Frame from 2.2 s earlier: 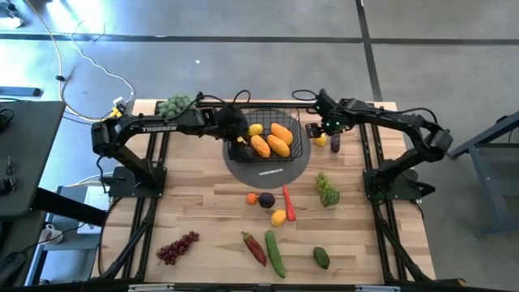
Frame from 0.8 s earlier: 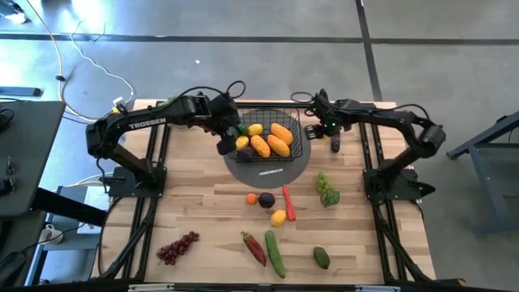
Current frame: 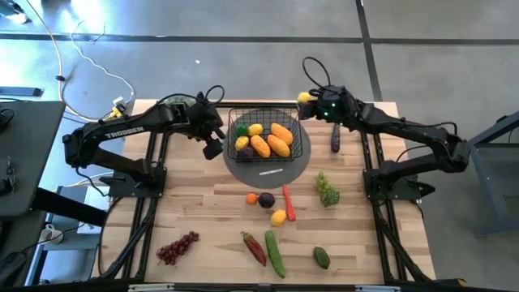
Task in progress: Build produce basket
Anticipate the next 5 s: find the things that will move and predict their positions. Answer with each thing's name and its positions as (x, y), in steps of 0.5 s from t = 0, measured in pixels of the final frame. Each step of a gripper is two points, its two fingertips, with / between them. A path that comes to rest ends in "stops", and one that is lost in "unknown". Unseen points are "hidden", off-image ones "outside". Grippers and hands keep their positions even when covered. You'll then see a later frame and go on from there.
bright yellow lemon: (305, 98) (279, 106) (270, 112) (265, 119) (265, 129) (265, 135) stops
robot's left gripper: (216, 131)/(222, 144) (216, 131)/(221, 145) (215, 132)/(221, 145) (215, 132)/(220, 145) (215, 132)/(220, 145) (218, 138)/(222, 152) (230, 152)/(231, 168) (238, 162)/(237, 179) (246, 174)/(245, 190) (251, 185)/(250, 201) (252, 191)/(252, 206)
robot's right gripper: (299, 104)/(304, 103) (273, 111)/(278, 109) (266, 116)/(271, 114) (260, 128)/(267, 124) (261, 128)/(269, 124) (260, 125)/(270, 121) (265, 119)/(276, 114) (272, 111)/(283, 107) (279, 112)/(290, 107) stops

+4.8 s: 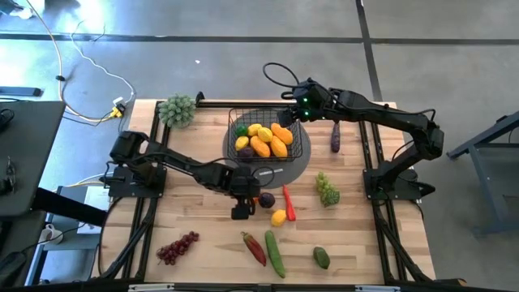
small orange fruit: (251, 199) hidden hidden hidden hidden (247, 160) (242, 134) (241, 129) (243, 131) (245, 132) (247, 133)
robot's left gripper: (253, 190)/(252, 205) (254, 192)/(253, 207) (253, 193)/(252, 205) (251, 196)/(250, 202) (249, 189)/(249, 195) (249, 165)/(249, 172) (242, 130)/(243, 136) (240, 124)/(242, 129) (242, 128)/(243, 135) (242, 127)/(244, 135) (240, 124)/(243, 135)
robot's right gripper: (279, 114)/(290, 110) (280, 115)/(291, 110) (280, 115)/(291, 110) (280, 114)/(291, 110) (281, 115)/(293, 111) (282, 114)/(293, 111) (284, 110)/(296, 108) (290, 102)/(302, 99) (296, 96)/(308, 91) (302, 100)/(314, 94) (299, 103)/(311, 98)

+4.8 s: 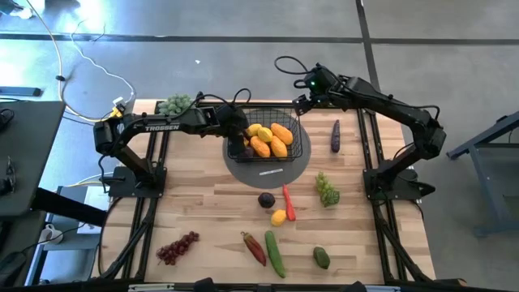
robot's left gripper: (241, 126)/(244, 136) (238, 122)/(242, 133) (227, 123)/(232, 134) (225, 146)/(227, 158) (224, 161)/(225, 173) (222, 165)/(224, 177) (222, 164)/(224, 176) (222, 164)/(224, 176) (222, 164)/(224, 176) (223, 162)/(224, 174) (222, 156)/(224, 168)
robot's right gripper: (301, 102)/(312, 96) (295, 109)/(306, 104) (286, 127)/(295, 120) (280, 156)/(287, 147) (282, 182)/(284, 168) (283, 213)/(278, 199) (283, 224)/(276, 211) (281, 225)/(275, 212) (281, 223)/(276, 212) (280, 225)/(278, 217) (277, 221)/(277, 213)

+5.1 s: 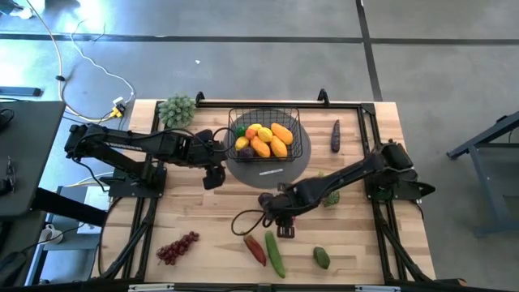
golden yellow lemon: hidden (259, 180) (256, 141) (256, 118) (254, 116) (252, 127) stops
robot's left gripper: (222, 154)/(225, 167) (220, 140)/(224, 151) (218, 124)/(223, 135) (213, 108)/(221, 118) (206, 99)/(214, 108) (210, 104)/(218, 113) (213, 107)/(220, 116) (211, 107)/(221, 117) (215, 120)/(223, 131) (211, 138)/(216, 150) (211, 146)/(215, 159)
robot's right gripper: (277, 220)/(276, 211) (262, 187)/(264, 178) (253, 144)/(256, 137) (256, 116)/(261, 110) (252, 123)/(256, 117) (250, 132)/(255, 126) (251, 132)/(258, 124) (255, 124)/(263, 117) (263, 132)/(272, 126) (263, 156)/(273, 151) (271, 185)/(282, 179)

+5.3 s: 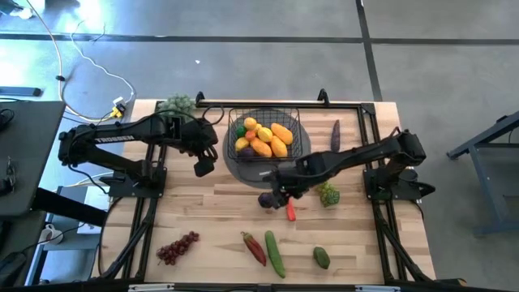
dark purple plum: (266, 200) (266, 200) (266, 200) (266, 200) (266, 200) (266, 200) (266, 200) (266, 200) (265, 200) (264, 187) (258, 152)
robot's left gripper: (211, 147)/(215, 161) (218, 159)/(221, 173) (232, 166)/(232, 182) (248, 169)/(246, 185) (259, 178)/(257, 194) (265, 187)/(263, 203) (268, 192)/(266, 207) (267, 193)/(266, 208) (267, 194)/(265, 204) (265, 181)/(264, 191) (256, 147)/(259, 157)
robot's right gripper: (278, 201)/(289, 194) (288, 213)/(300, 206) (299, 214)/(313, 209) (303, 200)/(316, 195) (298, 175)/(313, 173) (297, 173)/(311, 171) (296, 173)/(310, 171) (296, 173)/(310, 171) (295, 172)/(309, 170) (295, 163)/(309, 161) (296, 151)/(310, 147)

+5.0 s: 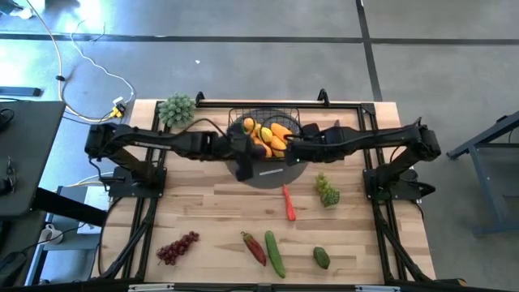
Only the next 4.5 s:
dark purple plum: (258, 152) (244, 138) stops
robot's left gripper: (256, 147)/(259, 157) (241, 133)/(244, 142) (242, 134)/(244, 143) (242, 133)/(245, 146) (239, 132)/(244, 145) (229, 127)/(235, 141) (223, 132)/(227, 145) (224, 136)/(227, 151) stops
robot's right gripper: (296, 151)/(310, 147) (299, 137)/(313, 132) (305, 126)/(318, 120) (310, 120)/(323, 113) (313, 118)/(326, 113) (309, 143)/(322, 138) (314, 180)/(326, 174) (321, 210)/(334, 206) (318, 236)/(332, 232) (315, 250)/(328, 245)

